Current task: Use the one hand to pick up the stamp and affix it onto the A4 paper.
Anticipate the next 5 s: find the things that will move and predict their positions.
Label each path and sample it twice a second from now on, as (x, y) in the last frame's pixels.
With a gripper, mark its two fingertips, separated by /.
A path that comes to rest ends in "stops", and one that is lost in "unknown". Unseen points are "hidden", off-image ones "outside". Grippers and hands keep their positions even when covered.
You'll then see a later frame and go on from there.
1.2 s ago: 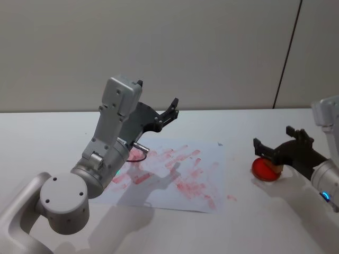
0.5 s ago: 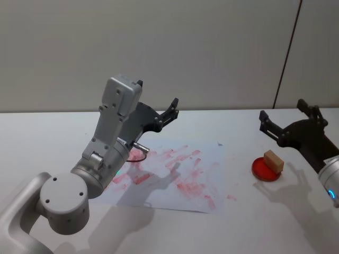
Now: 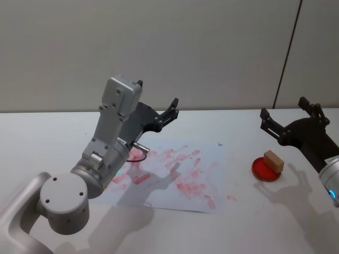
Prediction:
wooden block stamp: (274, 161) (274, 161) (274, 161) (274, 161) hidden (274, 161) (274, 161) (275, 161) (277, 159) (266, 159) (243, 160)
right gripper: (264, 110)/(302, 98) (270, 121)/(308, 110) (277, 132)/(314, 121) (275, 142)/(311, 131) (266, 153)/(300, 141) (267, 162)/(298, 149) (267, 162)/(292, 150) (268, 160)/(286, 151) (270, 157)/(281, 152) (261, 157)/(271, 152) (238, 158)/(247, 152)

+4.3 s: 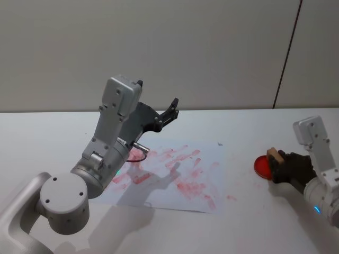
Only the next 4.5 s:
wooden block stamp: (276, 158) (252, 159) (228, 160) (213, 165) (211, 174) (210, 167) (227, 149) (263, 145) (271, 150) (272, 157)
right gripper: (270, 156)/(280, 151) (247, 158)/(257, 152) (224, 159)/(233, 153) (209, 164)/(218, 157) (207, 173)/(215, 167) (206, 166)/(215, 160) (223, 149)/(232, 143) (259, 145)/(269, 139) (267, 149)/(277, 144) (267, 156)/(277, 151)

